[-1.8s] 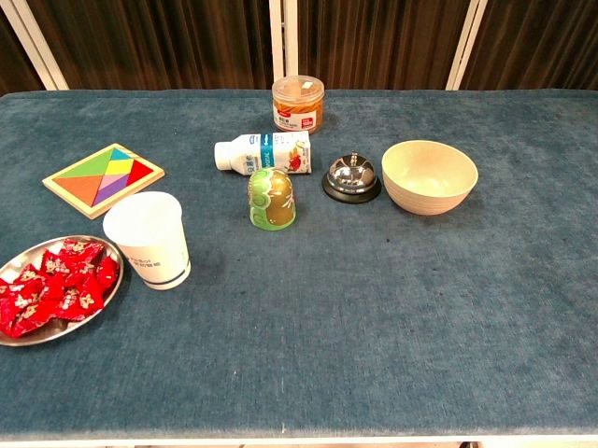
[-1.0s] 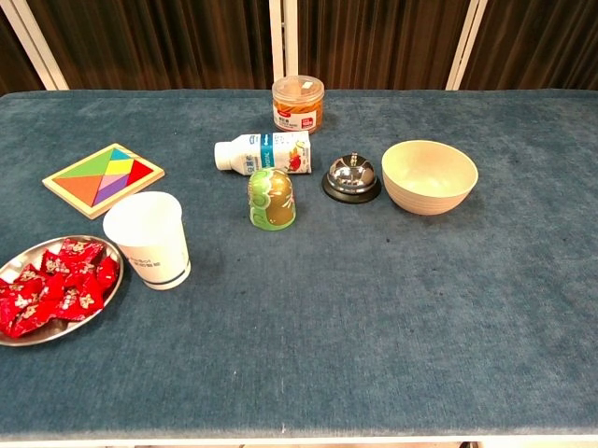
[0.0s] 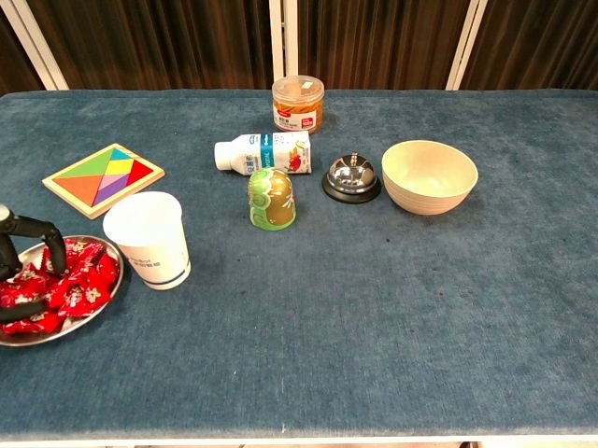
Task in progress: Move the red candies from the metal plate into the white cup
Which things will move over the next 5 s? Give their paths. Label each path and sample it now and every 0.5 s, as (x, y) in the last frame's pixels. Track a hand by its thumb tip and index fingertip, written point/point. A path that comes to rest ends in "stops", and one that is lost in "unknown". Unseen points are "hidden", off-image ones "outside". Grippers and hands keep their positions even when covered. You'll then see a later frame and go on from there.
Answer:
red wrapped candy 1: (56, 291) (37, 260) (48, 211) (104, 174) (135, 185) hidden hidden hidden hidden hidden hidden
red wrapped candy 2: (96, 291) (94, 292) (93, 292) (93, 292) (93, 292) (93, 292) (93, 292) (93, 293) (67, 291) (37, 233) (31, 180)
red wrapped candy 3: (107, 270) (107, 269) (107, 268) (107, 268) (107, 268) (107, 268) (107, 268) (107, 273) (93, 286) (68, 235) (66, 190)
red wrapped candy 7: (76, 302) (73, 302) (71, 301) (71, 301) (71, 301) (71, 301) (71, 301) (70, 301) (67, 308) (63, 306) (60, 305)
black and white robot hand: (44, 305)/(60, 271) (26, 267)/(29, 248) (39, 213)/(35, 204) (93, 175)/(91, 166) (101, 189)/(111, 162) (41, 224)/(73, 171) (31, 283)/(62, 234) (81, 312)/(109, 267) (90, 300)/(95, 287) (62, 242)/(65, 233) (58, 190)/(60, 184)

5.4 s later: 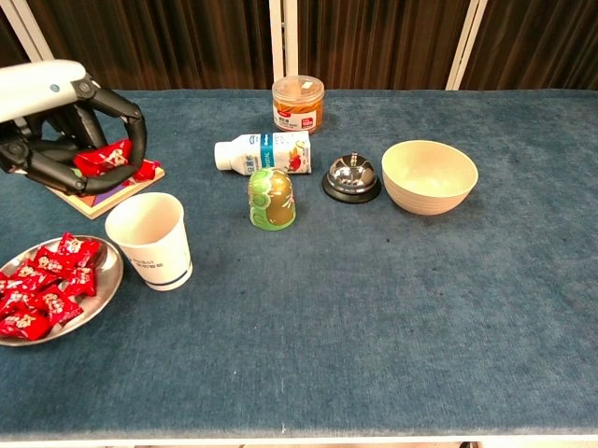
red wrapped candy 2: (104, 158) (119, 183) (114, 186) (116, 213) (137, 236) (149, 245) stops
red wrapped candy 3: (141, 171) (150, 199) (144, 201) hidden hidden hidden hidden hidden hidden hidden hidden
red wrapped candy 4: (21, 302) (21, 302) (21, 302) (21, 302) (21, 302) (21, 302) (22, 302) (19, 285) (11, 245) (94, 189) (148, 230)
black and white robot hand: (132, 169)/(136, 164) (146, 194)/(148, 189) (141, 196)/(143, 191) (140, 206)/(144, 196) (87, 194)/(100, 166) (28, 239)/(44, 199) (12, 301)/(24, 265) (25, 291)/(31, 269) (17, 240)/(15, 233) (97, 181)/(96, 172) (99, 218)/(107, 190)

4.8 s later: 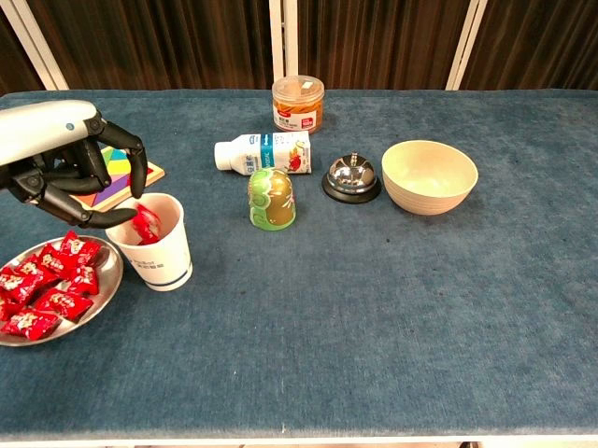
red wrapped candy 4: (146, 223) (151, 240) (152, 244) stops
red wrapped candy 5: (17, 284) (17, 284) (17, 282) (15, 280) (12, 265) (24, 222) (80, 163) (124, 195) (143, 231) stops
red wrapped candy 12: (36, 271) (36, 271) (36, 271) (36, 276) (38, 281) stops
black and white robot hand: (136, 213)/(137, 195) (45, 225)/(61, 182) (25, 272)/(42, 229) (23, 292)/(33, 262) (24, 273)/(27, 257) (35, 229)/(37, 217) (92, 169)/(95, 157) (133, 199)/(134, 181) (117, 215)/(121, 181) (41, 214)/(46, 171) (0, 293)/(3, 252)

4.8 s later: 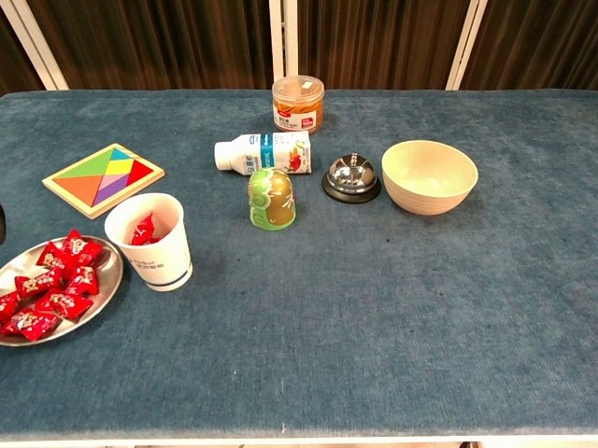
red wrapped candy 6: (6, 306) (7, 304) (8, 302) (14, 273) (49, 184) (133, 195) (155, 231) stops
red wrapped candy 7: (64, 303) (64, 303) (63, 304) (63, 305) (63, 305) (63, 305) (63, 305) (63, 305) (62, 305) (61, 304) (55, 276)
black and white robot hand: (0, 285)/(1, 242) (0, 305)/(5, 269) (3, 317)/(9, 287) (16, 286)/(18, 262) (50, 196)/(53, 171) (134, 206)/(136, 184) (79, 209)/(102, 154) (67, 266)/(88, 221) (59, 314)/(77, 279) (64, 320)/(74, 291) (59, 290)/(66, 266)

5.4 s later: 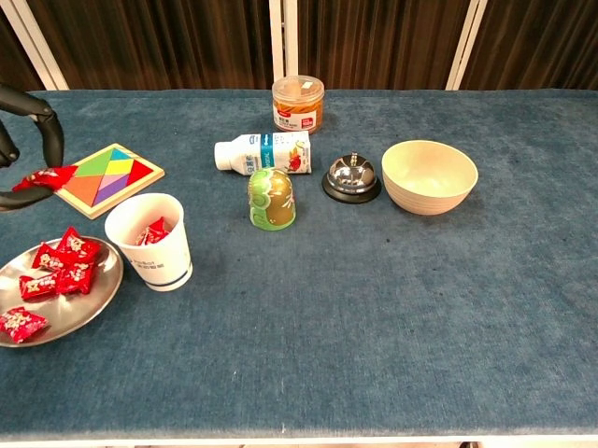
red wrapped candy 7: (46, 179) (131, 191) (136, 233) stops
red wrapped candy 8: (21, 324) (21, 324) (21, 324) (21, 324) (22, 323) (28, 315) (30, 290) (27, 217) (96, 190) (133, 198) (160, 211)
black and white robot hand: (51, 190)/(55, 167) (134, 202)/(137, 180) (100, 231)/(121, 186) (19, 265)/(42, 224) (3, 331)/(29, 293) (18, 327)/(41, 296) (26, 305)/(43, 277) (26, 229)/(37, 205) (100, 203)/(106, 177) (139, 211)/(142, 188) (114, 216)/(149, 150)

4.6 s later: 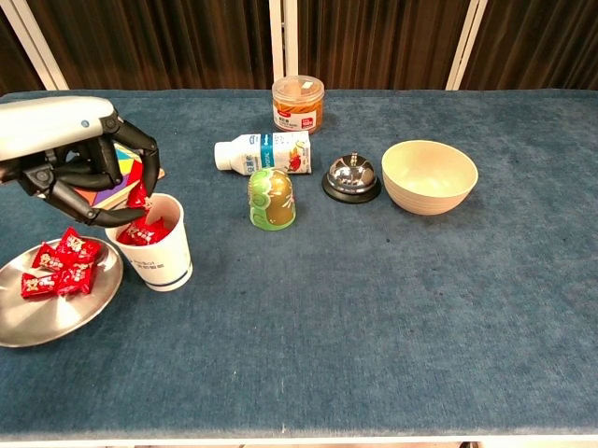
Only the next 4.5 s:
red wrapped candy 8: (138, 201) (165, 214) stops
red wrapped candy 9: (76, 278) (76, 278) (76, 278) (77, 278) (62, 290) (53, 288) (39, 281) (24, 206) (109, 178) (146, 215)
red wrapped candy 12: (40, 286) (40, 286) (40, 286) (41, 284) (27, 292) (19, 291) (23, 297) (26, 287) stops
black and white robot hand: (144, 212)/(148, 192) (107, 217)/(149, 139) (31, 258)/(53, 203) (78, 295)/(94, 252) (64, 307)/(74, 273) (57, 303)/(66, 275) (58, 287)/(56, 274) (43, 212)/(38, 203) (126, 184)/(122, 175) (143, 232)/(153, 191)

